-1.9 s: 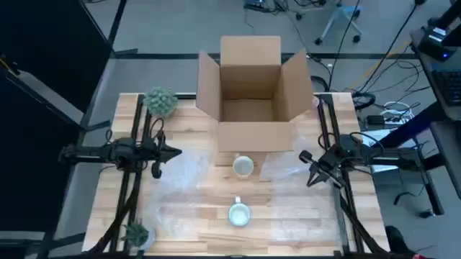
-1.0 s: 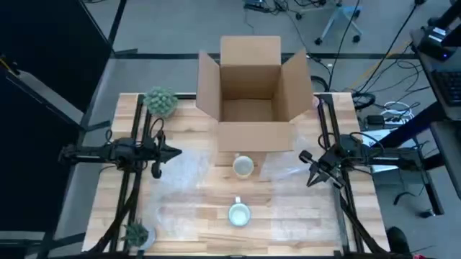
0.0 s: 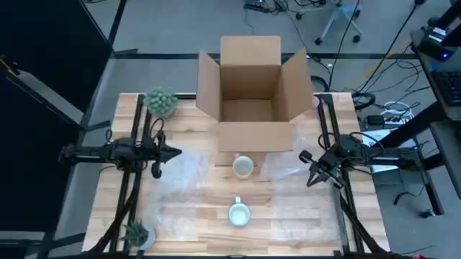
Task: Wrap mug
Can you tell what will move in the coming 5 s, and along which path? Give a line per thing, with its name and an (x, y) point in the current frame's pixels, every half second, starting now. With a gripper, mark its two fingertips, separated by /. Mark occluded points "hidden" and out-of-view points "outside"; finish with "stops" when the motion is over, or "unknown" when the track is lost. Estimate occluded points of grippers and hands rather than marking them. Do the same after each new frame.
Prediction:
cream mug: (243, 166) (243, 166) (243, 166) (243, 166) (243, 166) (243, 166) (243, 166) (243, 166) (244, 167) (250, 168) (255, 170)
right gripper: (307, 185)/(309, 186) (307, 185)/(309, 186) (306, 184)/(308, 186) (306, 184)/(308, 186) (302, 172)/(303, 174) (289, 144)/(289, 146) (271, 160)/(271, 163) (259, 185)/(260, 188) (246, 180)/(246, 187) (249, 179)/(249, 184) (252, 178)/(252, 182)

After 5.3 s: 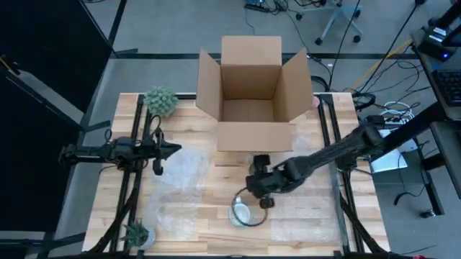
cream mug: (259, 171) hidden hidden hidden hidden hidden hidden hidden hidden (307, 198) (307, 198)
clear bubble wrap sheet: (302, 189) (302, 189) (296, 199) stops
right gripper: (254, 177)/(254, 181) (294, 189)/(295, 191) (295, 200)/(296, 203) (296, 192)/(297, 195) (297, 179)/(298, 182) (299, 171)/(300, 174) (300, 185)/(302, 188) (302, 198)/(304, 201) (301, 201)/(304, 206) (301, 209)/(305, 217) (299, 240)/(305, 251)

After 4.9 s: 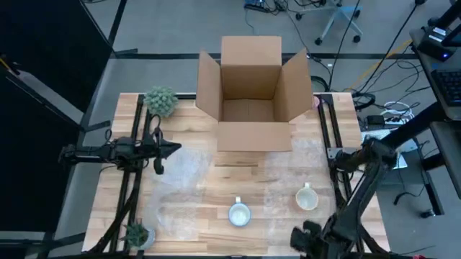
clear bubble wrap sheet: (297, 199) (297, 199) (297, 199) (297, 199) (297, 197) (297, 188) (297, 178) stops
right gripper: (301, 237)/(306, 249) (292, 250)/(298, 258) (293, 244)/(298, 256) (296, 248)/(299, 254) (295, 244)/(296, 246) (301, 221)/(303, 224) (310, 196)/(311, 198) (307, 192)/(309, 194) (306, 192)/(308, 194) (305, 191)/(311, 196) (306, 195)/(312, 201)

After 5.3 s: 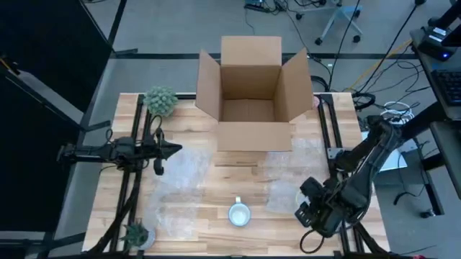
left gripper: (182, 146)/(182, 147) (186, 147)/(186, 148) (190, 148)/(190, 149) (202, 156)/(202, 157) (227, 176)/(226, 177) (246, 186)/(245, 187) (252, 187)/(251, 189) stops
right gripper: (306, 197)/(313, 204) (306, 197)/(312, 203) (306, 198)/(310, 202) (305, 198)/(308, 201) (303, 199)/(305, 201) (301, 199)/(304, 201) (303, 198)/(305, 200) stops

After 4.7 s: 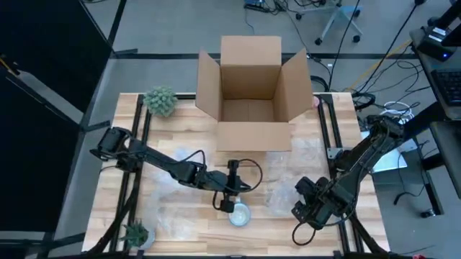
left gripper: (252, 187)/(251, 189) (251, 188)/(250, 190) (251, 189)/(250, 190) (251, 189)/(250, 190) (251, 189)/(250, 190) (251, 189)/(250, 190) (251, 189)/(250, 190) (251, 189)/(250, 190) (251, 188)/(250, 190) (254, 188)/(253, 190) (263, 192)/(263, 194)
right gripper: (305, 196)/(307, 198) (304, 196)/(306, 198) (308, 194)/(310, 196) (312, 191)/(314, 193) (310, 193)/(312, 195) (307, 196)/(309, 198) (308, 197)/(310, 199) (309, 202)/(311, 204) (303, 211)/(306, 213) (297, 216)/(299, 218) (297, 215)/(299, 217)

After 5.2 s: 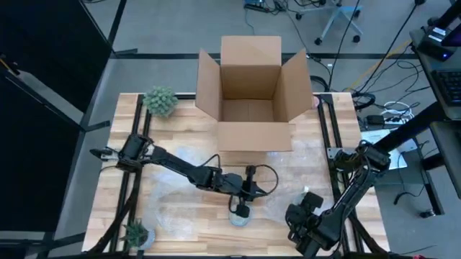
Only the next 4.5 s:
left gripper: (267, 193)/(267, 195) (275, 194)/(274, 197) (283, 196)/(282, 198) (287, 197)/(287, 199) (287, 197)/(287, 199) (287, 197)/(287, 199) (288, 197)/(287, 199) (291, 197)/(290, 199) (296, 199)/(295, 201) (298, 200)/(297, 203)
right gripper: (297, 214)/(299, 217) (299, 212)/(301, 214) (302, 210)/(304, 212) (307, 203)/(309, 205) (306, 201)/(308, 203) stops

